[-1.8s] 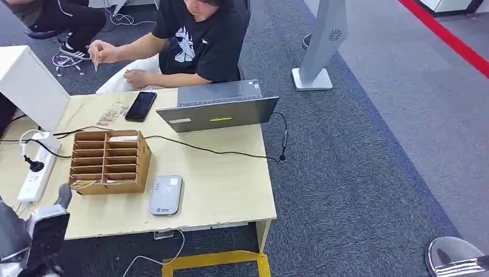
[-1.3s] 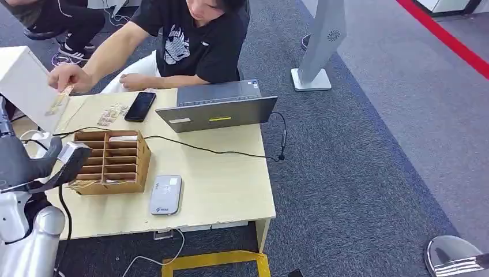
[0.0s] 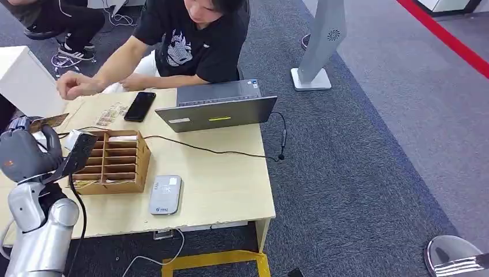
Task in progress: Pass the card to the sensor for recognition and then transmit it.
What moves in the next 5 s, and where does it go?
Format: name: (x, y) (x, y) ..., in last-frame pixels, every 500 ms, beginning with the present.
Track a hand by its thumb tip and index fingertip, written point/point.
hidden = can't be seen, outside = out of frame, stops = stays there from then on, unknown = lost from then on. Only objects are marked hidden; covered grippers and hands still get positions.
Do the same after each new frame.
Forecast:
printed tan card: (47, 122) (98, 147) (148, 171) (158, 179) (147, 178) (161, 184) (141, 183) (128, 185) (135, 186) (145, 188) (156, 194)
left robot hand: (45, 128)/(37, 119) (97, 151)/(93, 143) (149, 175)/(149, 167) (157, 183)/(155, 175) (145, 181)/(141, 173) (159, 189)/(154, 178) (141, 186)/(136, 176) (128, 190)/(122, 180) (136, 191)/(129, 181) (146, 193)/(142, 183) (158, 198)/(154, 187)
seated person's left hand (image side): (69, 95)/(61, 93) (82, 91)/(76, 91) (96, 87)/(92, 90) (102, 86)/(98, 90) stops
seated person's right hand (image side): (120, 79)/(121, 85) (117, 80)/(115, 87) (114, 81)/(109, 88) stops

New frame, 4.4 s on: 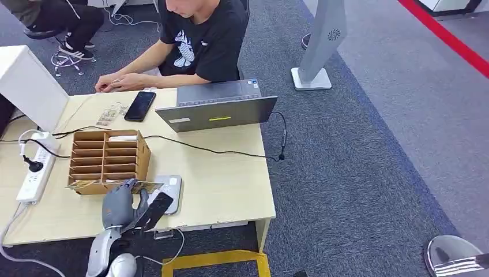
printed tan card: (143, 187) (155, 194) (160, 194) (78, 143) (40, 113) (66, 113) (93, 113) (116, 108) (118, 91) (113, 77) (122, 76)
pale patterned card: (111, 115) (111, 115) (111, 115) (111, 115) (111, 115) (111, 115) (111, 115) (118, 109) (119, 92) (113, 79) (122, 77)
left robot hand: (144, 191)/(139, 181) (157, 198)/(153, 187) (160, 199)/(157, 187) (75, 148)/(70, 137) (35, 119)/(26, 104) (60, 125)/(46, 95) (85, 130)/(66, 86) (118, 153)/(104, 102) (133, 191)/(131, 142) (105, 203)/(95, 156) (90, 204)/(72, 158)
seated person's left hand (image side): (102, 85)/(98, 90) (102, 85)/(98, 90) (102, 86)/(99, 90) (87, 81)/(80, 86) (82, 83)/(73, 87) (93, 96)/(83, 97) (103, 108)/(93, 108) (116, 109)/(106, 109) (120, 87)/(112, 89) (118, 72)/(108, 74) (130, 73)/(114, 77)
seated person's right hand (image side): (112, 81)/(105, 89) (112, 82)/(105, 90) (113, 82)/(107, 90) (113, 82)/(112, 89) (114, 81)/(116, 88) (117, 79)/(118, 87) (120, 78)/(121, 85) (123, 77)/(122, 85) (122, 81)/(119, 88) (115, 83)/(114, 89) (113, 78)/(116, 86)

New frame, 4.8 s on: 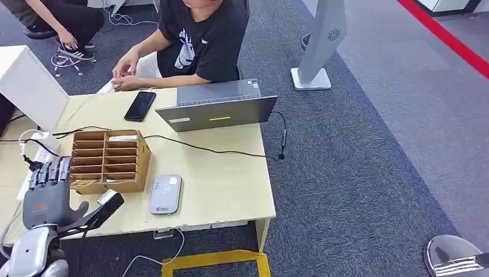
printed tan card: (121, 77) (122, 74) (122, 71) (120, 73) (118, 75) (117, 75) (74, 59) (11, 41) (12, 50) stops
pale patterned card: (121, 78) (122, 75) (122, 72) (120, 73) (118, 75) (117, 75) (74, 59) (11, 42) (12, 51) stops
printed tan card: (84, 185) (84, 185) (84, 185) hidden hidden hidden hidden (92, 187) (104, 187) (81, 176) (28, 156)
left robot hand: (86, 204)/(68, 158) (96, 202)/(78, 158) (107, 200)/(88, 157) (110, 202)/(91, 159) (113, 203)/(95, 161) (117, 205)/(99, 163) (118, 202)/(104, 171) (115, 195)/(110, 181) (111, 189)/(110, 181) (78, 178)/(80, 169) (26, 162)/(27, 153)
seated person's left hand (image side): (131, 73)/(116, 78) (130, 72)/(112, 77) (128, 71)/(107, 75) (126, 72)/(111, 74) (124, 73)/(115, 73) (121, 73)/(116, 72) (83, 55)/(77, 54) (30, 34)/(19, 31) (67, 56)/(55, 54) (107, 87)/(98, 91) (73, 111)/(64, 121)
seated person's right hand (image side): (113, 80)/(115, 88) (113, 75)/(117, 84) (114, 70)/(118, 80) (113, 74)/(116, 83) (112, 77)/(114, 85) (112, 79)/(113, 87) (114, 79)/(114, 87) stops

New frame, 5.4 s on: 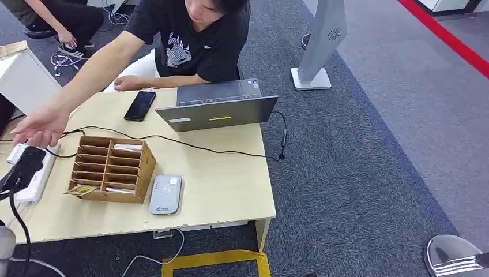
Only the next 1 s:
printed tan card: (3, 142) (54, 138) (66, 129)
left robot hand: outside (34, 137)/(38, 129) (52, 135)/(56, 125)
seated person's left hand (image side): (12, 132)/(15, 144) (64, 128)/(59, 134) (72, 122)/(75, 129)

